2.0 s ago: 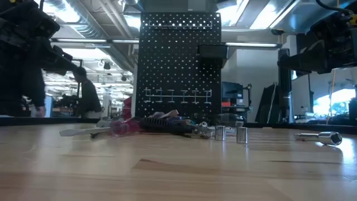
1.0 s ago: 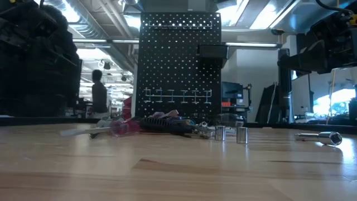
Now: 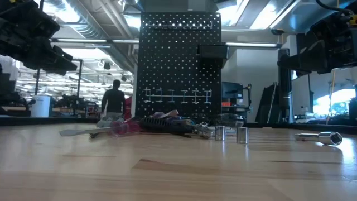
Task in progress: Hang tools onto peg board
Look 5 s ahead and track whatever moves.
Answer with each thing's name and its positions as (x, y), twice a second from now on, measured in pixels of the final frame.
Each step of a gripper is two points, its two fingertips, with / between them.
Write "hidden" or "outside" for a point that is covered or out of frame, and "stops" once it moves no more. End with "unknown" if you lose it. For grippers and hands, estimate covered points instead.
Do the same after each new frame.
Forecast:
clear safety glasses: (228, 120) (228, 120) (228, 120) (228, 120) (228, 120) (228, 120) (228, 120) (228, 120) (228, 120) (219, 104) (213, 60)
robot's left gripper: (75, 69)/(75, 69) (81, 70)/(81, 70) (83, 68)/(83, 68) (92, 33)/(92, 33) (101, 13)/(101, 13) (120, 29)/(120, 29) (123, 31)/(123, 31) (125, 36)/(125, 36) (127, 42)/(127, 42) (127, 37)/(127, 37) outside
robot's right gripper: (280, 64)/(279, 65) (280, 64)/(279, 65) (280, 64)/(279, 65) (276, 48)/(275, 50) (268, 43)/(268, 45) (250, 58)/(250, 60) (236, 91)/(235, 91) (230, 119)/(228, 114) (230, 121)/(229, 119) (232, 119)/(232, 118) (223, 43)/(222, 43)

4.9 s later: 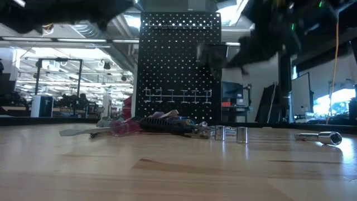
clear safety glasses: (213, 60) hidden hidden hidden hidden hidden (189, 1) (189, 1) (189, 2) (187, 1) (177, 2)
robot's right gripper: (225, 63)/(225, 63) outside outside outside outside outside outside outside outside outside outside

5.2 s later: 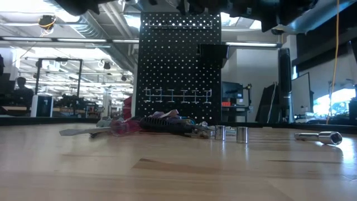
clear safety glasses: (173, 2) (177, 0) (178, 0) (178, 0) (179, 1) (180, 4) (179, 6) (178, 11) (179, 9) (180, 9) (183, 6)

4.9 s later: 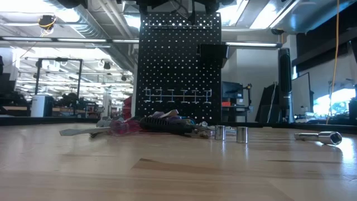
clear safety glasses: (181, 7) (194, 1) (201, 6) (201, 9) (201, 12) (203, 20) (204, 27) (204, 29) stops
robot's left gripper: outside outside (146, 13)/(146, 5) (146, 13)/(147, 5) (146, 14)/(146, 6) (146, 13)/(146, 5) (146, 13)/(146, 5) (146, 13)/(146, 5) (146, 13)/(146, 5) (146, 13)/(147, 4) (150, 35)/(151, 29)
robot's right gripper: outside outside (201, 1)/(201, 2) (200, 6)/(200, 7) (197, 13)/(197, 14) (199, 22)/(199, 23) (200, 36)/(200, 37) (201, 39)/(201, 39) (201, 41)/(203, 44) (214, 30)/(216, 35) (227, 8)/(223, 18)

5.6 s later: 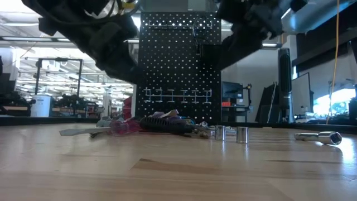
blue-handled screwdriver: (190, 125) (190, 125) (190, 125) (190, 125) (193, 125) (198, 126) (200, 126) (202, 125) (200, 118) (196, 93) (195, 49)
short chrome socket: (220, 133) (220, 133) (220, 133) (220, 133) (233, 133) (251, 134) (254, 134) stops
chrome nut driver bit: (228, 131) (228, 131) (228, 131) (228, 131) (232, 131) (241, 132) (252, 132) (258, 133) (262, 133) (270, 134) (278, 135)
chrome hex socket: (208, 133) (208, 133) (208, 133) (208, 133) (219, 133) (238, 133) (258, 134) (268, 134) (269, 134) (267, 133) (266, 134)
robot's left gripper: (145, 84)/(146, 82) (148, 81)/(149, 78) (141, 89)/(141, 87) (139, 92)/(142, 89) (139, 92)/(141, 90) (139, 92)/(141, 90) (139, 92)/(141, 90) (139, 92)/(141, 90) (139, 92)/(141, 90) (139, 92)/(142, 89) (164, 54)/(168, 46)
robot's right gripper: (220, 69)/(216, 72) (220, 76)/(216, 80) (202, 70)/(201, 73) (191, 99)/(196, 102) (182, 110)/(192, 116) (182, 121)/(193, 126) (184, 129)/(195, 132) (187, 131)/(193, 132) (183, 120)/(189, 122) (178, 95)/(185, 99) (179, 40)/(183, 46)

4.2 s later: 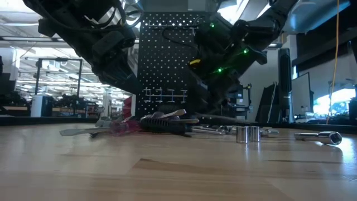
blue-handled screwdriver: (199, 114) (194, 79) (196, 30) (197, 0) (199, 0) (200, 0) (180, 2) (175, 7) (176, 2) (175, 2) (175, 4)
chrome nut driver bit: (264, 133) (274, 135) (281, 135) (290, 136) (302, 138) (321, 140) (346, 145) hidden hidden hidden hidden
chrome hex socket: (270, 133) (264, 133) (266, 134) (271, 136) (277, 136) (289, 138) (310, 141) (343, 146) hidden hidden hidden
robot's left gripper: (139, 92)/(141, 90) (146, 85)/(148, 81) (175, 27)/(179, 15) outside outside outside (183, 4)/(183, 4) (180, 5)/(180, 5) outside outside (180, 2)/(180, 1)
robot's right gripper: (182, 115)/(188, 118) (178, 76)/(183, 81) (174, 5)/(177, 13) outside outside outside outside outside outside outside outside/(165, 4)

